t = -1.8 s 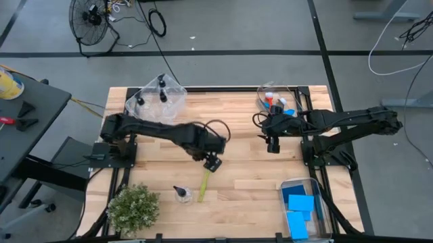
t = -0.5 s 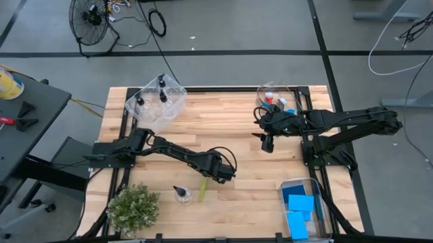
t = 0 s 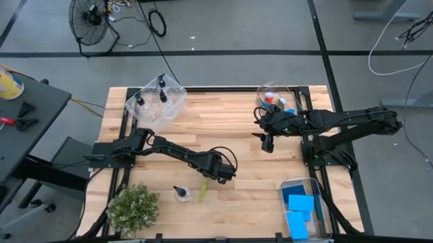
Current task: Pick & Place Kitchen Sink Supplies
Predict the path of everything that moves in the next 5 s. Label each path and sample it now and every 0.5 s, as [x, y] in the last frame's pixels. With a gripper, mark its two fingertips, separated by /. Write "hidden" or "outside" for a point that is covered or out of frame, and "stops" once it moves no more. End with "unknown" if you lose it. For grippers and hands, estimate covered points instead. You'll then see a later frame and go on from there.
yellow-green dish brush: [206, 182] [202, 180] [207, 160] [212, 140] [219, 123] [231, 111] [240, 107] stops
clear bottle with black pump: [183, 195] [178, 194] [176, 194] stops
robot's left gripper: [207, 170]/[211, 172] [205, 170]/[207, 171] [213, 158]/[215, 159] [216, 134]/[218, 135] [222, 110]/[224, 111] [235, 104]/[237, 106] [244, 100]/[245, 102] stops
robot's right gripper: [252, 133]/[254, 123] [252, 133]/[254, 123] [251, 133]/[253, 122] [250, 136]/[252, 126] [245, 139]/[246, 129] [240, 134]/[241, 124] [238, 129]/[239, 119] [236, 129]/[236, 120] [230, 129]/[231, 119] [230, 126]/[230, 121] [230, 125]/[230, 122]

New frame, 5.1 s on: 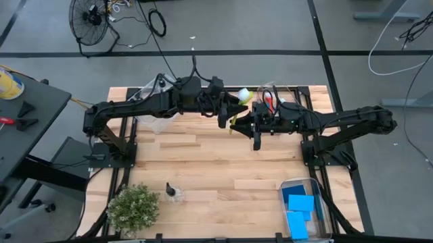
yellow-green dish brush: [239, 110] [239, 110] [239, 110] [244, 109] [253, 107] [261, 105] [276, 97] [288, 92] [284, 99] [281, 105] [277, 110]
robot's left gripper: [246, 102]/[247, 107] [243, 99]/[246, 110] [224, 94]/[227, 106] [216, 105]/[218, 112] [210, 109]/[211, 110] [203, 117]/[203, 117] [195, 111]/[195, 111] [193, 98]/[194, 99] [192, 94]/[192, 94] stops
robot's right gripper: [230, 126]/[230, 122] [230, 127]/[230, 123] [230, 127]/[230, 123] [230, 128]/[230, 124] [240, 126]/[240, 123] [257, 119]/[258, 116] [271, 114]/[273, 113] [288, 103]/[291, 101] [286, 106]/[289, 105] [281, 114]/[284, 113] [280, 119]/[284, 118]

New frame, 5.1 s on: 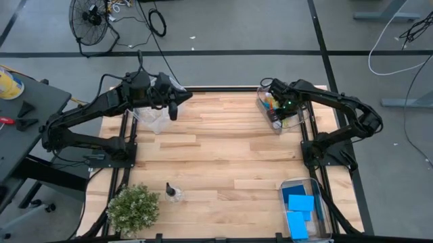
robot's left gripper: [192, 94]/[192, 95] [190, 89]/[191, 90] [191, 100]/[193, 105] [190, 130]/[185, 142] [184, 160]/[174, 173] [175, 185]/[162, 198] [176, 189]/[163, 199] [181, 186]/[168, 195] [179, 188]/[167, 196] [180, 188]/[169, 196] [178, 189]/[171, 195]
robot's right gripper: [280, 119]/[285, 117] [280, 117]/[288, 114] [262, 105]/[266, 102] [256, 111]/[258, 106] [256, 114]/[258, 109] stops

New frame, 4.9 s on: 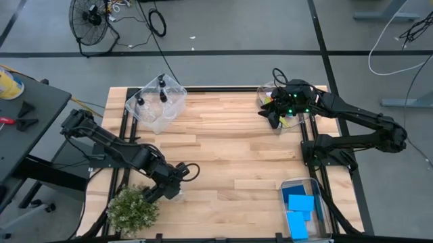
clear bottle with black pump: [175, 194] [175, 193] [175, 182] [172, 147] [171, 111] [163, 101] [155, 96] [147, 99] [146, 102] [147, 103] [149, 104]
robot's left gripper: [179, 189]/[170, 195] [178, 190]/[171, 195] [178, 182]/[172, 187] [175, 145]/[171, 151] [173, 106]/[172, 114] [161, 89]/[163, 96] [153, 87]/[155, 94] [146, 94]/[148, 101] [144, 98]/[147, 105] [147, 98]/[150, 104] [150, 101]/[153, 106]

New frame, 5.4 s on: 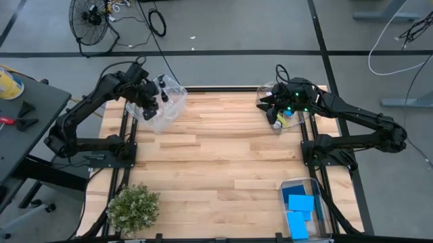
clear bottle with black pump: [143, 109] [143, 109] [140, 111] [141, 111] [143, 111] [142, 112] [141, 113] [141, 113] [141, 113] [141, 114] [139, 118]
robot's left gripper: [156, 105]/[158, 110] [156, 106]/[157, 111] [154, 99]/[157, 104] [154, 102]/[156, 107] [155, 103]/[157, 108] [151, 100]/[155, 110] [152, 94]/[156, 103] [155, 95]/[160, 102] [155, 98]/[159, 106] [157, 101]/[159, 105] [155, 105]/[156, 108]

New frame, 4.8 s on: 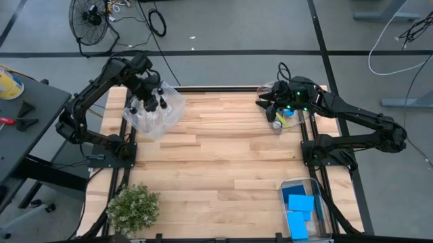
clear bottle with black pump: [150, 111] [149, 115] [147, 118] [151, 124] [154, 122] [154, 122] [154, 122] [154, 122] [154, 122] hidden hidden
clear bottle with black pump: [139, 116] [139, 119] [139, 121] [138, 126] [138, 126] [138, 126] [138, 126] hidden hidden hidden hidden
robot's left gripper: [156, 104]/[157, 107] [155, 106]/[156, 108] [149, 113]/[151, 115] [150, 116]/[152, 119] [149, 110]/[154, 117] [145, 92]/[149, 100] [140, 118]/[141, 121] [147, 139]/[147, 139] [156, 149]/[156, 149] [158, 145]/[158, 146] [159, 142]/[159, 142]
robot's right gripper: [256, 102]/[259, 97] [256, 102]/[259, 97] [256, 102]/[259, 97] [256, 102]/[259, 97] [256, 102]/[259, 96] [253, 97]/[256, 91] [253, 97]/[257, 91] [254, 97]/[257, 91] [254, 96]/[258, 90] [255, 94]/[259, 88] [256, 93]/[260, 87]

